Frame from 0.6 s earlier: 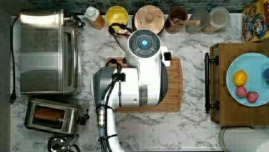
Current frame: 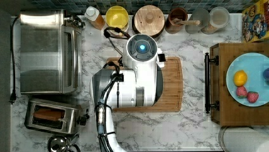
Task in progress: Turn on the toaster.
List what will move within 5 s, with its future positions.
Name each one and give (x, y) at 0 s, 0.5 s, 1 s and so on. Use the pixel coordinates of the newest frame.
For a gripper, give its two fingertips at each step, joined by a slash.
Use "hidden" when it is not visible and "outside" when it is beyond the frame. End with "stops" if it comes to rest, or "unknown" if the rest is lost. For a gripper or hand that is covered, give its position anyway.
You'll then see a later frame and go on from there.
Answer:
gripper: (134, 73)/(131, 71) (121, 87)/(117, 86) (103, 96)/(99, 95) (95, 108)/(92, 108) (94, 123)/(91, 122) (87, 121)/(83, 122) (88, 121)/(84, 121) (90, 119)/(86, 119) (91, 117)/(87, 117) stops

